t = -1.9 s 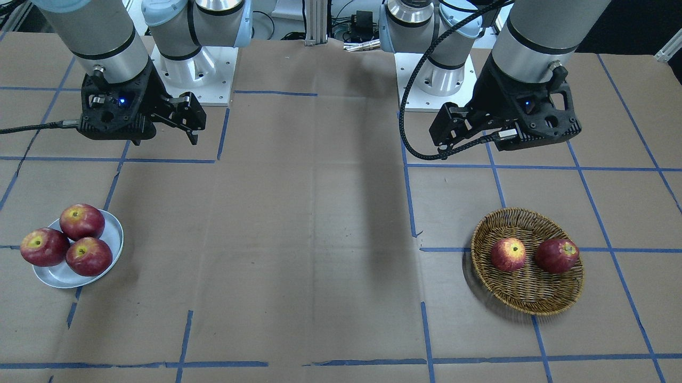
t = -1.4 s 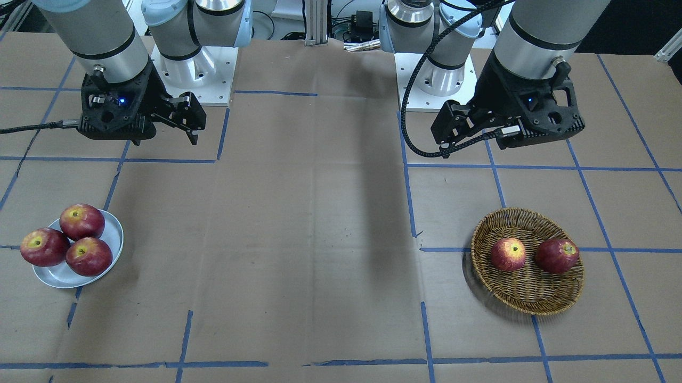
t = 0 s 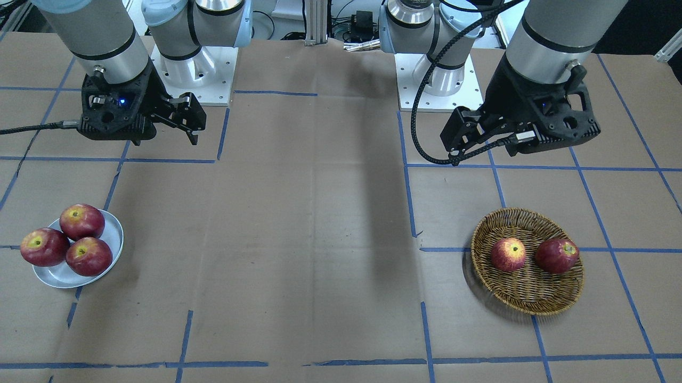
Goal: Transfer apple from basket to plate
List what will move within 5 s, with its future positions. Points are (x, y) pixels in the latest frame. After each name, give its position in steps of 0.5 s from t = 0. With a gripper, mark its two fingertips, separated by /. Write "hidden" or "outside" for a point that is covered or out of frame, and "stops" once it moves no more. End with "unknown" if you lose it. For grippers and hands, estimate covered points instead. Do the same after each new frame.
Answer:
red-yellow apple: (508, 254) (508, 254) (508, 254) (508, 254) (508, 254) (509, 255) (514, 256) (509, 252) (403, 243) (330, 236) (313, 243)
robot's left gripper: (505, 156)/(454, 164) (524, 177)/(479, 190) (548, 226)/(505, 235) (538, 256)/(498, 255) (528, 254)/(491, 253) (522, 254)/(487, 253) (520, 256)/(498, 256) (521, 251)/(497, 250) (413, 240)/(389, 239) (339, 234)/(317, 232) (324, 245)/(302, 242)

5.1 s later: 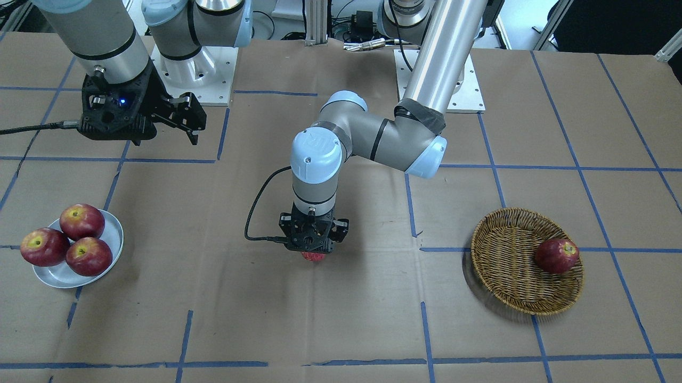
robot's left gripper: (323, 245)/(302, 243) (321, 244)/(298, 242) (324, 244)/(283, 238) (393, 227)/(344, 228) (482, 189)/(433, 200) (521, 156)/(468, 167) (509, 147)/(457, 156) stops
robot's right gripper: (194, 141)/(142, 141) (194, 141)/(142, 141) (194, 141)/(142, 141) (194, 140)/(142, 141) (197, 142)/(145, 139) (241, 158)/(190, 155) (308, 198)/(261, 194) (333, 234)/(291, 230) (329, 249)/(290, 245) (326, 249)/(290, 245) (318, 250)/(295, 247)

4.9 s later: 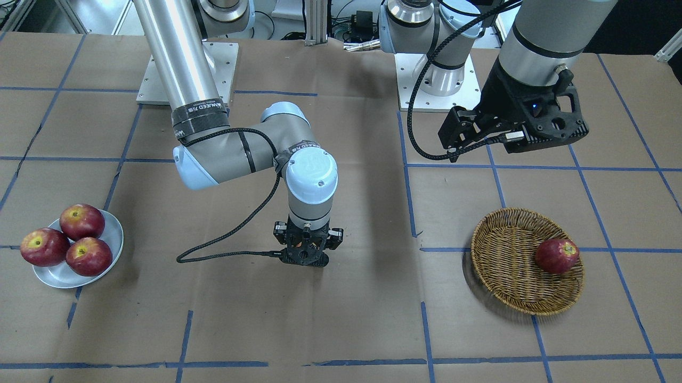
red-yellow apple: hidden hidden (147, 229) (98, 223) (38, 217) (39, 222) (48, 228) (54, 232) stops
robot's right gripper: (318, 250)/(295, 247) (300, 244)/(276, 241) (192, 233)/(164, 229) (84, 222)/(54, 220) (49, 218)/(20, 218) (61, 229)/(35, 229) (68, 236)/(41, 236) (71, 234)/(38, 235) (59, 223)/(9, 224) (85, 183)/(28, 184) (167, 144)/(110, 144)

